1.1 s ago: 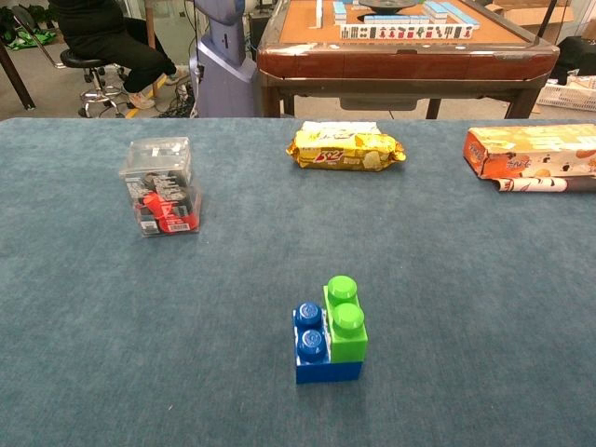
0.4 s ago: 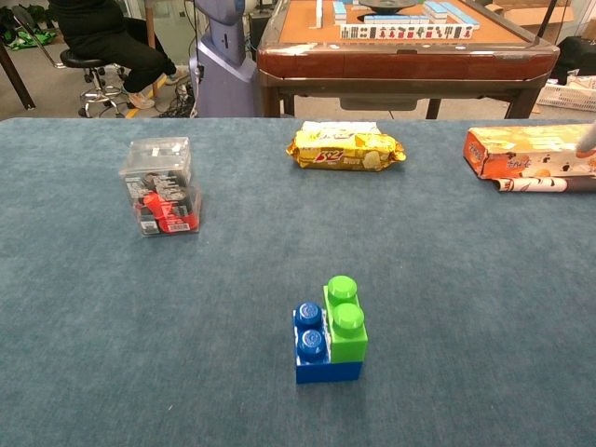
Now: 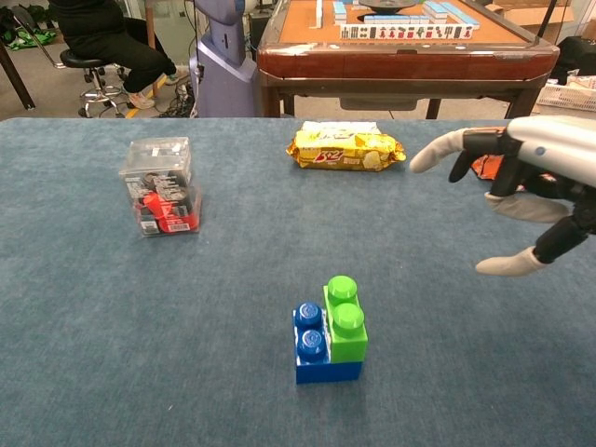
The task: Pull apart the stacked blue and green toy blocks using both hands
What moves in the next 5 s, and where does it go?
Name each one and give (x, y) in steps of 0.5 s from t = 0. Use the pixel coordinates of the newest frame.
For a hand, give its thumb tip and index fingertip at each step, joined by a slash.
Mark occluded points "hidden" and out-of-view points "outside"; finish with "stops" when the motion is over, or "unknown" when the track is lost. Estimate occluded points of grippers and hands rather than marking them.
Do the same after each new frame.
blue toy block: (327, 344) (327, 344) (327, 344) (325, 339) (322, 329) (322, 325) (323, 326) (325, 323) (329, 281) (325, 199) (294, 162)
green toy block: (346, 319) (346, 319) (346, 319) (343, 313) (338, 300) (338, 294) (340, 295) (339, 294) (342, 253) (344, 165) (314, 125)
right robot hand: (478, 267)/(413, 168) (412, 310)/(333, 178) (372, 341)/(292, 205) (354, 345)/(278, 216) (347, 329)/(281, 216) (354, 320)/(298, 234) (360, 323)/(318, 257) (361, 323)/(323, 260) (363, 285)/(328, 215) (361, 203)/(332, 123) (330, 165)/(304, 80)

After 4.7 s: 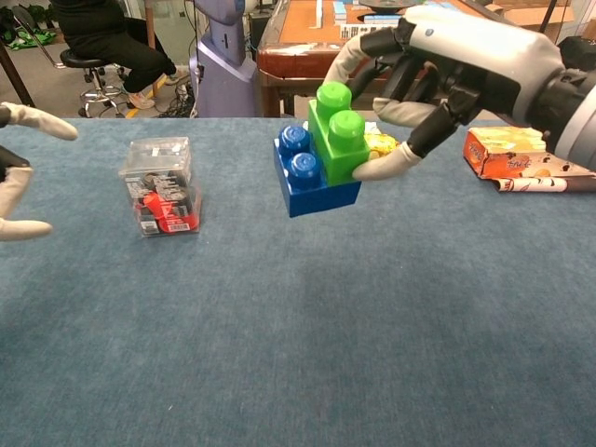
blue toy block: (318, 171) (279, 156) (244, 147) (216, 145) (194, 142) (187, 150) (185, 156) (183, 171) (179, 207) (167, 283) (168, 297)
green toy block: (338, 134) (298, 119) (261, 110) (231, 110) (207, 109) (197, 116) (198, 118) (208, 108) (242, 108) (335, 168) (326, 201)
left robot hand: (49, 228)/(75, 134) (112, 211)/(128, 115) (159, 197)/(165, 100) (178, 190)/(174, 95) (187, 188)/(176, 96) (189, 184)/(172, 111) (187, 184)/(165, 122) (184, 201)/(165, 136) (178, 237)/(166, 172) (152, 302)/(164, 235) (108, 274)/(124, 177)
right robot hand: (355, 174)/(327, 90) (313, 159)/(290, 73) (274, 151)/(256, 64) (243, 151)/(229, 65) (217, 152)/(207, 65) (207, 158)/(199, 71) (207, 160)/(199, 73) (215, 150)/(210, 62) (249, 148)/(245, 64) (358, 191)/(338, 114) (440, 197)/(398, 83)

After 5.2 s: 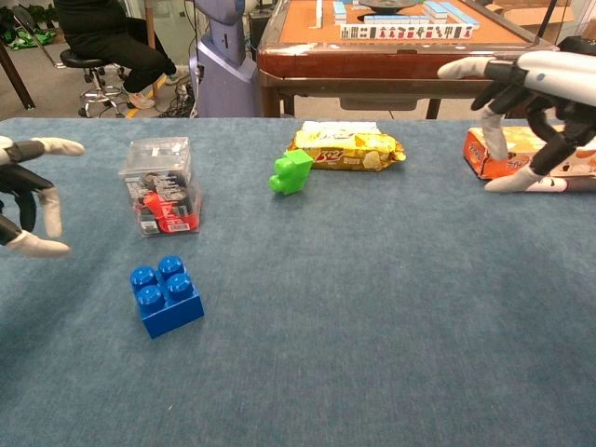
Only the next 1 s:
green toy block: (292, 172) (255, 169) (255, 169)
robot's left hand: (75, 229) outside outside
robot's right hand: (485, 169) outside outside

